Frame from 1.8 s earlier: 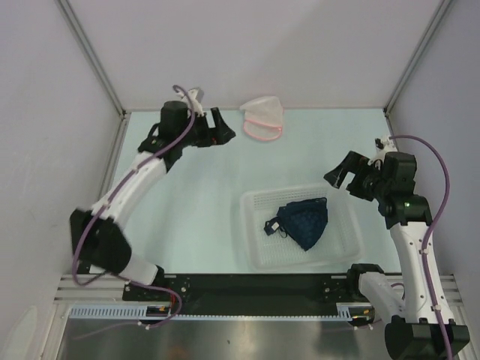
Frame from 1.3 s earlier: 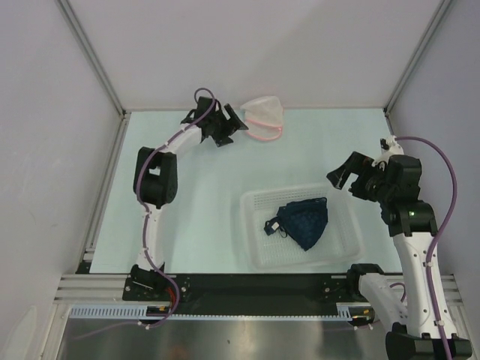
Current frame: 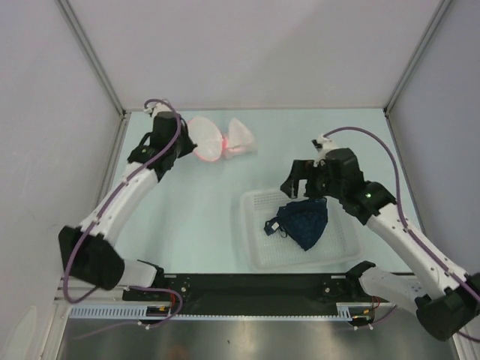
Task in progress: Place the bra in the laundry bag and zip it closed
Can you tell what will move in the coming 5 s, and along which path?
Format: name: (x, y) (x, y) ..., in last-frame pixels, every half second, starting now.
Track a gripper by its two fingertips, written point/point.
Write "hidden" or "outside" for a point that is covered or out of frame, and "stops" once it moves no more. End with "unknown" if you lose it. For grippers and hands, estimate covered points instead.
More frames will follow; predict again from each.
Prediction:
white mesh laundry bag with pink trim: (221, 139) (186, 154) (174, 148) (205, 159) (207, 165) (204, 170) (184, 177) (177, 186) stops
robot's left gripper: (191, 142)/(191, 142) (155, 153)/(155, 153) (153, 144)/(153, 144) (174, 147)/(174, 147) (175, 156)/(175, 156) (166, 159)/(166, 159) (128, 178)/(128, 178) (115, 187)/(137, 171) (213, 180)/(230, 186) (273, 225)/(289, 238) (277, 227)/(293, 239)
robot's right gripper: (282, 187)/(305, 185) (232, 174)/(256, 169) (236, 182)/(260, 178) (232, 183)/(256, 178) (240, 186)/(262, 178) (241, 178)/(251, 175) (218, 160)/(219, 160) (215, 170)/(238, 163) (273, 188)/(301, 184) (314, 211)/(339, 218) (324, 206)/(340, 215)

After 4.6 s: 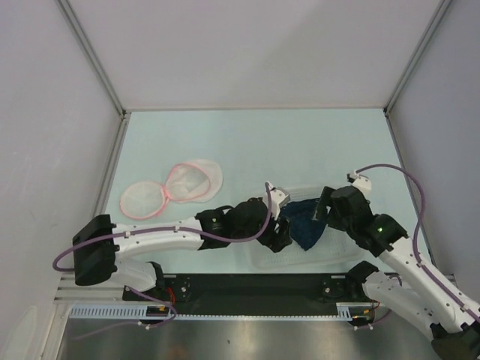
dark blue bra: (301, 222) (304, 221) (304, 217) (295, 188) (228, 185) (212, 217) (185, 200) (240, 156) (255, 154) stops
robot's left gripper: (275, 226)/(291, 239) (277, 226)/(292, 239) (263, 222)/(280, 234) (225, 198)/(244, 203) (172, 198)/(188, 196) (155, 202)/(171, 198) (148, 199)/(164, 195) (198, 160)/(224, 163) (209, 136)/(231, 137) (220, 135)/(239, 132) (237, 120)/(253, 118)
robot's right gripper: (315, 210)/(340, 218) (324, 205)/(339, 214) (323, 204)/(324, 205) (295, 165)/(295, 165) (216, 156)/(216, 156) (202, 201)/(202, 201) (186, 181)/(186, 181) (236, 134)/(236, 134) (258, 130)/(258, 130) (254, 126)/(254, 126) (251, 127)/(251, 127)

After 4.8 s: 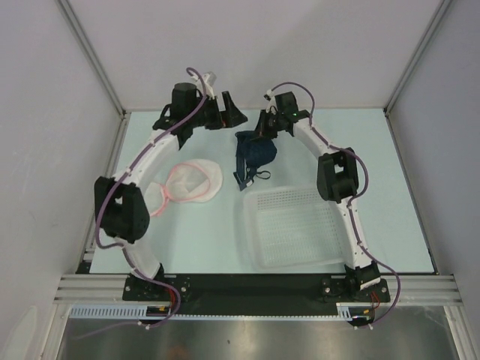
dark blue bra: (254, 153) (254, 147) (254, 146) (254, 144) (254, 144) (253, 144) (251, 143) stops
robot's left gripper: (228, 121)/(246, 119) (238, 125)/(253, 122) (237, 120)/(251, 117) (231, 139)/(240, 136) (232, 144)/(238, 141) (237, 146)/(242, 144) (241, 148)/(241, 148) (242, 149)/(242, 149) (232, 150)/(245, 144) (234, 139)/(246, 128) (240, 141)/(251, 129)
robot's right gripper: (251, 138)/(251, 138) (255, 117)/(257, 118) (256, 116)/(266, 123) (265, 134)/(278, 136) (242, 158)/(254, 158) (248, 164)/(259, 164) (249, 159)/(250, 159) (243, 142)/(244, 143) (245, 143)/(245, 143) (244, 150)/(245, 150) (247, 151)/(247, 152)

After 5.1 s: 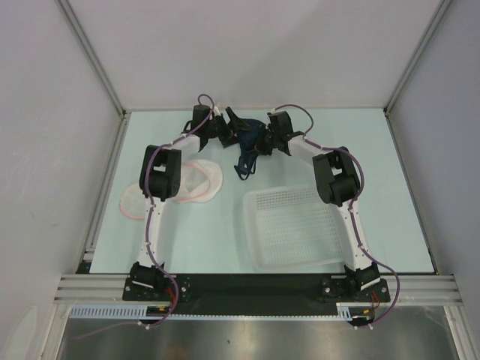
dark blue bra: (251, 139) (253, 140) (257, 141) (260, 140) (260, 132) (254, 130) (249, 133) (251, 143) (248, 150) (248, 153) (245, 154)
robot's left gripper: (242, 140)/(252, 129) (249, 139)/(255, 130) (252, 133)/(254, 130) (253, 135)/(253, 135) (250, 126)/(250, 126) (240, 126)/(240, 126) (230, 126)/(230, 126) (238, 146)/(238, 146) (233, 162)/(236, 159) (226, 172)/(242, 182) (223, 175)/(249, 181)
robot's right gripper: (247, 151)/(248, 151) (247, 149)/(250, 150) (248, 146)/(260, 151) (269, 132)/(286, 139) (274, 146)/(289, 154) (263, 140)/(275, 147) (250, 148)/(262, 155) (245, 145)/(254, 148) (246, 148)/(249, 150) (246, 149)/(249, 153) (242, 150)/(246, 156)

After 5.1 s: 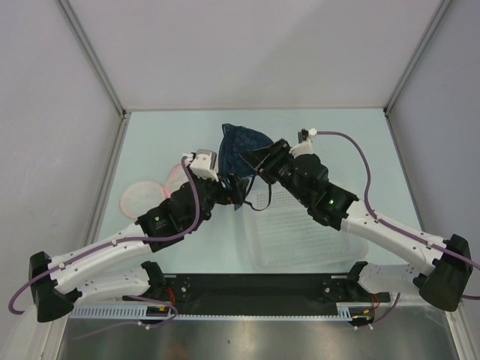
dark blue bra: (245, 155) (243, 158) (241, 181) (241, 207) (241, 214) (241, 216) (236, 213) (233, 211) (238, 205) (246, 196) (253, 176)
robot's left gripper: (221, 174)/(247, 178) (236, 174)/(238, 175) (241, 179)/(241, 179) (248, 203)/(248, 203) (245, 215)/(245, 215) (251, 217)/(251, 217) (256, 205)/(256, 205) (259, 204)/(259, 204) (258, 200)/(259, 200) (224, 181)/(241, 196) (161, 191)/(184, 182)
robot's right gripper: (241, 152)/(246, 158) (242, 148)/(254, 159) (243, 155)/(259, 163) (269, 186)/(286, 171) (255, 235)/(259, 209) (245, 231)/(247, 203) (240, 230)/(241, 203) (236, 228)/(236, 201) (234, 219)/(234, 214) (238, 211)/(238, 210) (248, 178)/(248, 178)

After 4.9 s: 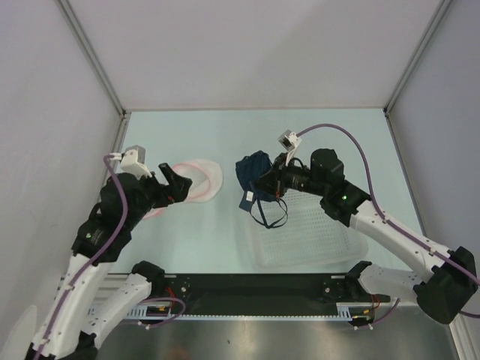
white mesh laundry bag with pink trim: (175, 189) (175, 189) (175, 189) (175, 188) (177, 192) (182, 199) (186, 197) (188, 195) (185, 192) (184, 194) (180, 193)
dark blue bra: (257, 178) (240, 169) (230, 170) (215, 172) (195, 169) (191, 159) (190, 158) (195, 171) (191, 172) (190, 184) (187, 190)
robot's left gripper: (166, 185)/(190, 179) (156, 208)/(163, 200) (159, 196)/(167, 188) (168, 191)/(168, 191) (169, 193)/(169, 193) (177, 202)/(177, 202) (180, 203)/(180, 203) (176, 193)/(176, 193) (171, 186)/(171, 186) (170, 183)/(170, 183) (168, 180)/(168, 180)
robot's right gripper: (250, 182)/(250, 182) (233, 171)/(233, 171) (225, 176)/(225, 176) (211, 181)/(211, 181) (189, 173)/(189, 173) (188, 158)/(188, 158) (186, 158)/(186, 158) (197, 179)/(197, 179) (192, 177)/(193, 177) (191, 191)/(191, 190) (192, 199)/(192, 199)

